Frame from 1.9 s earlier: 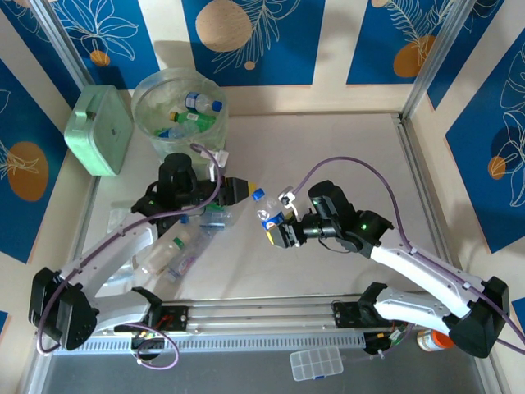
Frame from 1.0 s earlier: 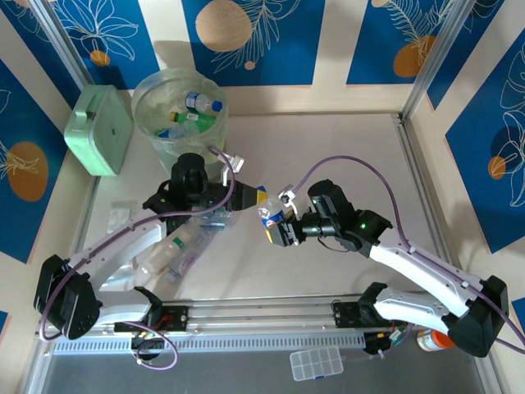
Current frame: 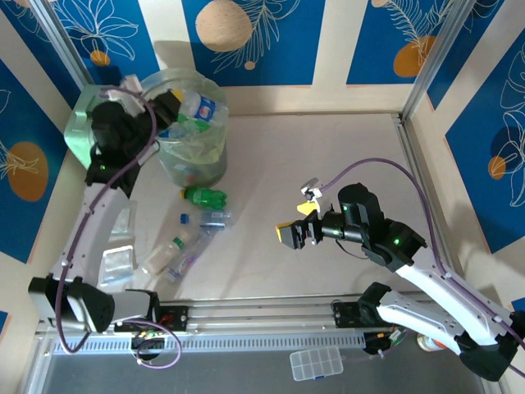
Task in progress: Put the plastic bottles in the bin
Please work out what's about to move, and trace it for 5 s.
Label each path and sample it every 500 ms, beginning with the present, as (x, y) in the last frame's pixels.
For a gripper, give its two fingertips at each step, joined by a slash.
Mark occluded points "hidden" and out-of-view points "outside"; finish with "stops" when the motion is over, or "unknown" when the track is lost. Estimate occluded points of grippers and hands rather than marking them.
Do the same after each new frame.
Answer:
clear Pepsi bottle with blue label: (199, 107) (183, 106) (186, 122) (188, 126) stops
tall clear bottle with white cap: (189, 253) (189, 253) (189, 253) (189, 253) (189, 253) (189, 253) (189, 253) (192, 254) (194, 255) (196, 256) (199, 257)
robot's left gripper: (174, 98)/(178, 95) (154, 96)/(159, 90) (158, 118)/(166, 108) (145, 109)/(157, 97) (174, 118)/(180, 112) (176, 115)/(182, 109) (175, 148)/(195, 144) (173, 232)/(198, 228) (174, 248)/(200, 242) (181, 257)/(206, 254) (190, 260)/(208, 259)

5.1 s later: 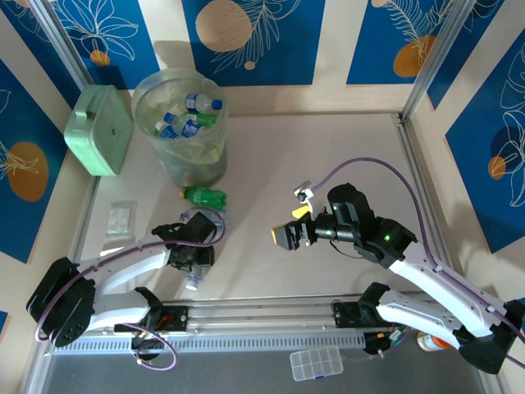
tall clear bottle with white cap: (200, 257) (212, 245) (226, 219) (212, 129) (201, 118) (190, 106) stops
robot's left gripper: (192, 259)/(208, 258) (208, 247)/(220, 248) (225, 218)/(234, 223) (209, 133)/(219, 129) (184, 106)/(190, 96) (180, 101)/(185, 89) (175, 114)/(182, 91) (170, 98)/(180, 79) (187, 93)/(198, 80) (183, 95)/(194, 82) (156, 97)/(171, 83)

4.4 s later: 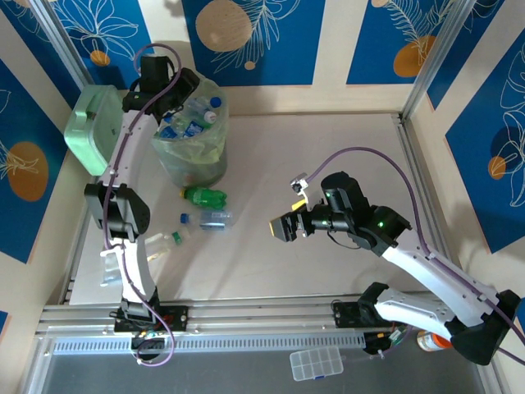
clear bottle with green and white label: (161, 245) (161, 245) (161, 245) (161, 245) (162, 244) (164, 243) (165, 240) (158, 227) (143, 176) (155, 113) (152, 99)
robot's left gripper: (184, 94)/(195, 81) (164, 93)/(179, 79) (117, 176)/(126, 148) (137, 240)/(141, 208) (148, 252)/(150, 222) (153, 257)/(155, 231) (156, 246)/(157, 230) (149, 230)/(153, 213) (130, 163)/(144, 153) (143, 84)/(161, 79) (136, 80)/(154, 76)

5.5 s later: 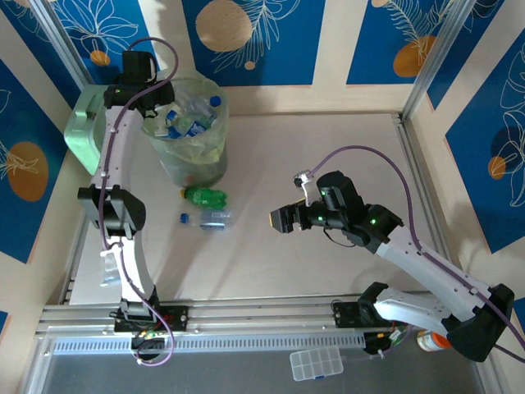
robot's left gripper: (151, 96)/(166, 92) (147, 100)/(171, 93) (142, 83)/(160, 79) (161, 101)/(173, 99) (159, 95)/(181, 92) (156, 176)/(178, 163) (171, 237)/(187, 211) (184, 238)/(197, 211) (193, 232)/(204, 206) (196, 231)/(206, 212) (199, 231)/(210, 220)
robot's right gripper: (273, 214)/(297, 203) (273, 214)/(297, 204) (272, 214)/(297, 204) (274, 214)/(298, 204) (276, 210)/(301, 199) (282, 215)/(306, 204) (281, 218)/(306, 207) (280, 218)/(304, 208) stops

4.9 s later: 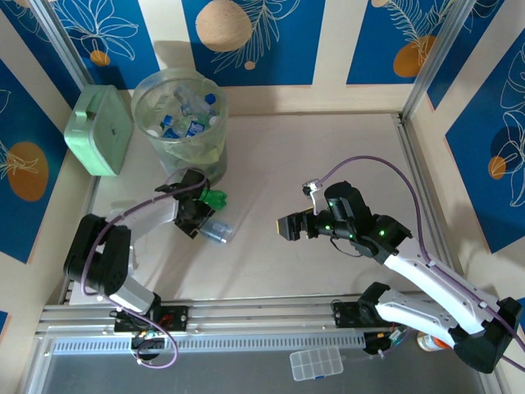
clear water bottle with blue cap: (209, 227) (210, 235) (210, 227) (211, 200) (191, 160) (171, 119) (151, 91) (149, 96) (161, 105) (176, 105) (180, 104)
robot's left gripper: (198, 231)/(208, 219) (199, 241)/(213, 228) (198, 228)/(210, 217) (213, 196)/(224, 190) (199, 153)/(213, 153) (158, 109)/(167, 97) (121, 73)/(134, 60) (134, 89)/(149, 81) (147, 94)/(167, 89) (154, 98)/(180, 93) (170, 95)/(178, 93)
robot's right gripper: (280, 222)/(304, 212) (281, 221)/(305, 212) (283, 223)/(308, 213) (271, 218)/(293, 205) (253, 210)/(275, 192) (258, 209)/(280, 193) (264, 212)/(286, 198) stops

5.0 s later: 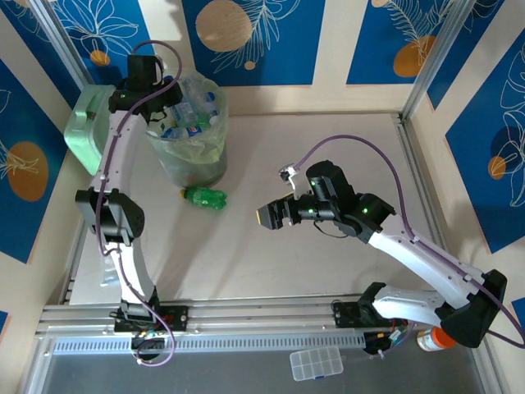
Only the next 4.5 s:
green bottle with yellow cap: (204, 197) (204, 197) (204, 197) (204, 197) (204, 197) (204, 197) (202, 189) (200, 182) (192, 162) (175, 124)
robot's left gripper: (170, 95)/(178, 93) (162, 96)/(182, 89) (172, 146)/(191, 136) (177, 210)/(189, 189) (193, 212)/(199, 189) (200, 206)/(204, 186) (199, 203)/(203, 188) (192, 188)/(198, 177) (176, 159)/(188, 152) (143, 98)/(153, 88)
robot's right gripper: (260, 212)/(282, 200) (261, 211)/(284, 199) (272, 209)/(295, 196) (274, 209)/(297, 199) (276, 206)/(300, 197) (277, 205)/(301, 197) (277, 206)/(300, 198) (281, 207)/(304, 198) stops

